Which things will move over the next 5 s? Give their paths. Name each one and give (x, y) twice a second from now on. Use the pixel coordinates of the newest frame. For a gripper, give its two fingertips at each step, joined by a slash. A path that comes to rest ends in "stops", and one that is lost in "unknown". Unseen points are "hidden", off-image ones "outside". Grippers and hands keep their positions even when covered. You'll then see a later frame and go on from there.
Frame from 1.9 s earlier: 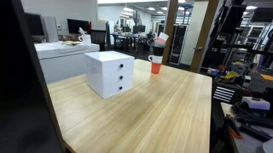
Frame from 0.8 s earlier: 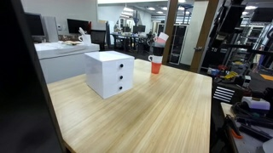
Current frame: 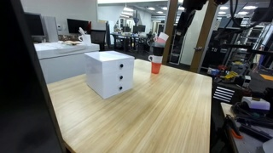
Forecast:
gripper: (182, 36)/(177, 40) (167, 28)/(160, 28) (161, 24)/(153, 21) (162, 27)/(154, 23) (163, 32)/(155, 28) (163, 34)/(155, 30) (164, 36)/(156, 32) (163, 37)/(159, 34) (162, 36)/(161, 36) stops

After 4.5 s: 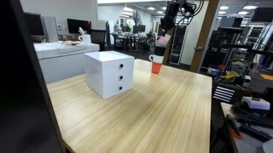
white plastic cup: (164, 39) (163, 36) (163, 32) (162, 28) (157, 27) (160, 42) (168, 55) (177, 68) (183, 79) (185, 83) (185, 86)
gripper: (164, 37)/(163, 36) (164, 36)/(163, 36) (161, 30)/(160, 30) (161, 26)/(161, 26) (156, 24)/(156, 24) (160, 40)/(159, 40) (168, 59)/(168, 59) (180, 71)/(180, 72) (186, 81)/(186, 81) (185, 82)/(185, 83) (186, 86)/(185, 87)

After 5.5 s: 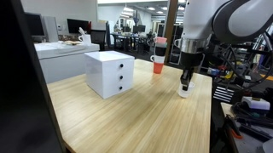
gripper: (185, 89)/(185, 90) (184, 84)/(181, 88) (178, 63)/(171, 68) (174, 42)/(165, 45) (170, 37)/(162, 39) (165, 35)/(156, 36) (162, 35)/(153, 37) (162, 35)/(154, 37) (165, 38)/(156, 40) (164, 41)/(157, 43) (162, 43)/(159, 44)

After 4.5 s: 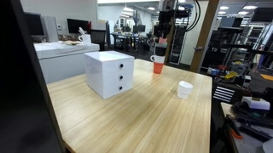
pink mug: (161, 42) (161, 41) (162, 41) (163, 40) (164, 41) (165, 41) (165, 42) (166, 43) (168, 42) (166, 39) (166, 31)
teal plastic cup: (161, 48) (161, 47) (162, 47) (162, 46) (163, 47) (163, 47) (164, 48) (166, 49) (167, 49) (166, 46) (165, 38)
black cup: (160, 53) (160, 53) (161, 53) (161, 53) (162, 53) (162, 53) (163, 54) stops
gripper: (164, 41)/(157, 43) (161, 43)/(159, 44) (160, 43)/(160, 43) (161, 40)/(160, 40) (162, 41)/(161, 41) (162, 41)/(161, 41) (163, 43)/(162, 44) (165, 43)/(165, 43) (166, 43)/(166, 43) (166, 40)/(165, 40) (164, 31)/(164, 31)

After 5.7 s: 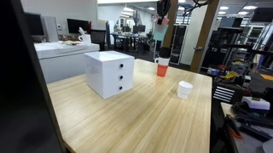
pink mug: (162, 24) (164, 43) (167, 58) (170, 72) (169, 72) (168, 71) (166, 68) (165, 62) (168, 64) (172, 76) (172, 84)
teal plastic cup: (160, 32) (163, 51) (167, 66) (170, 79) (169, 79) (168, 79) (166, 78) stops
gripper: (160, 24)/(160, 24) (164, 45)/(163, 45) (168, 66)/(168, 66) (170, 73)/(170, 75) (169, 72)/(168, 74) (167, 69)/(166, 70) (166, 67)/(166, 68) (165, 57)/(165, 57) (170, 60)/(170, 61) (175, 74)/(175, 74) (174, 82)/(174, 83)

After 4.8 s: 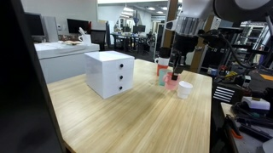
pink mug: (172, 81) (172, 88) (171, 94) (172, 102) (172, 103) (172, 103) (172, 103) (172, 103) (168, 102) (162, 99) (160, 98)
gripper: (174, 79)/(174, 79) (175, 85)/(175, 86) (174, 84)/(175, 88) (169, 69)/(170, 76) (174, 74)/(178, 85) (174, 77)/(182, 89) (176, 84)/(186, 96) (178, 93)/(186, 104) (178, 99)/(181, 103) (173, 94)/(173, 94) (171, 91)/(171, 92)

